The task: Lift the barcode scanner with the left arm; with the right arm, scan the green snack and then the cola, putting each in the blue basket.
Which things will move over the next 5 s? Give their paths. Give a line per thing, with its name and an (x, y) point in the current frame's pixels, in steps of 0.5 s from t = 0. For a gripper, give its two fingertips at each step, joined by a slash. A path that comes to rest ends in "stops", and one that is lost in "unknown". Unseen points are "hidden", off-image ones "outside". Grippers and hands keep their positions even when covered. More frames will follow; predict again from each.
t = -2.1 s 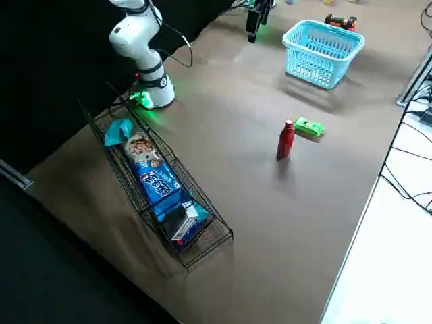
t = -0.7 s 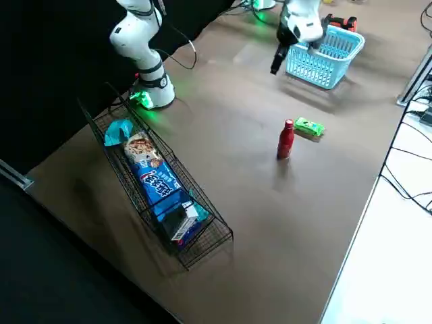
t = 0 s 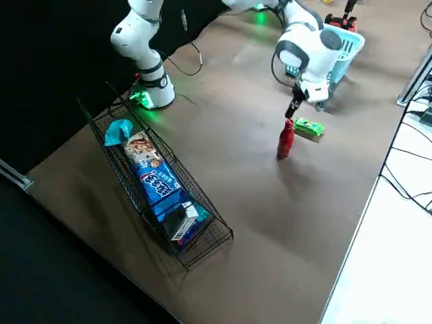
green snack packet: (309, 127) (309, 127) (309, 127) (310, 127) (311, 126) (311, 114) hidden hidden hidden hidden hidden
black and orange barcode scanner: (341, 24) (341, 24) (341, 24) (342, 24) (343, 23) (351, 6) hidden hidden hidden hidden hidden
left gripper: (287, 118)/(291, 114) (292, 124)/(298, 118) (296, 128)/(304, 122) (299, 127)/(305, 122) (302, 126)/(306, 122) (303, 115)/(307, 110) (310, 83)/(314, 78) (318, 45)/(322, 41) (324, 28)/(328, 24) (329, 20)/(332, 17) (331, 17)/(334, 14)
right gripper: (344, 19)/(347, 15) (341, 21)/(346, 17) (340, 24)/(345, 18) (341, 23)/(345, 19) (342, 22)/(345, 19) (349, 7)/(353, 4) outside outside outside outside outside

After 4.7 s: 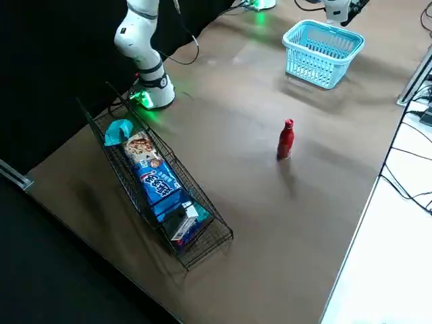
left gripper: (331, 17)/(334, 14) (331, 17)/(334, 14) (331, 17)/(334, 14) (331, 18)/(334, 15) (326, 24)/(330, 21) (320, 32)/(325, 29) (317, 38)/(322, 34) (318, 41)/(325, 36) (316, 48)/(324, 44) (312, 57)/(318, 57) (303, 75)/(308, 76)

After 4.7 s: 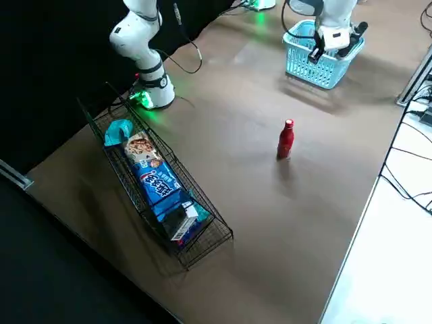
red cola bottle: (286, 140) (286, 140) (286, 140) (286, 140) (286, 140) (284, 137) (283, 129) (288, 95) (294, 61) (299, 47) (304, 33)
left gripper: (310, 61)/(316, 63) (296, 87)/(302, 86) (285, 110)/(290, 107) (284, 119)/(290, 114) (283, 127)/(290, 121) (282, 126)/(288, 121) (282, 118)/(287, 114) (288, 83)/(293, 81) (294, 49)/(299, 48) (299, 36)/(304, 34) (304, 22)/(310, 21)

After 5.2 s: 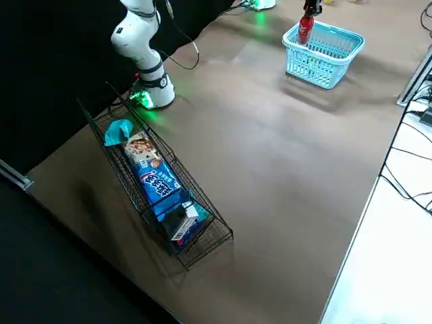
red cola bottle: (306, 27) (310, 20) (315, 14) (315, 14) (315, 15) (315, 15) (315, 15) (316, 14) (315, 19) (312, 31) (308, 43)
black and orange barcode scanner: hidden hidden (334, 1) (333, 4) (331, 6) (329, 7) (327, 7) (342, 3) (358, 0) (365, 3) (354, 15)
left gripper: (306, 17)/(312, 16) (311, 10)/(316, 9) (315, 3)/(319, 3) (315, 4)/(320, 3) (315, 5)/(319, 4) (315, 5)/(319, 4) (315, 5)/(319, 5) (315, 4)/(320, 3) (314, 7)/(319, 6) (312, 17)/(317, 15) (308, 31)/(313, 29)
right gripper: outside outside outside (329, 3)/(337, 2) (327, 4)/(335, 4) (325, 5)/(333, 5) (323, 6)/(331, 5) outside outside outside (352, 19)/(355, 15)

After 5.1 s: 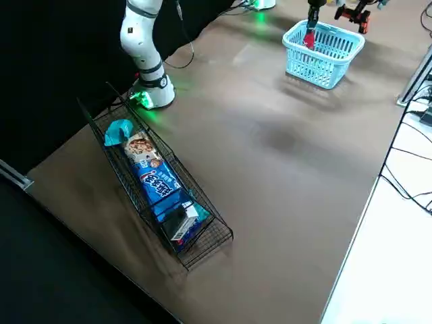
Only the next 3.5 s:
red cola bottle: (308, 45) (303, 48) (301, 49) stops
black and orange barcode scanner: (353, 17) (350, 24) stops
left gripper: (308, 32)/(313, 30) (303, 35)/(308, 33) (301, 37)/(306, 34) (300, 38)/(306, 33) (299, 39)/(306, 33) (301, 49)/(307, 44) (304, 60)/(309, 56) (306, 69)/(310, 66)

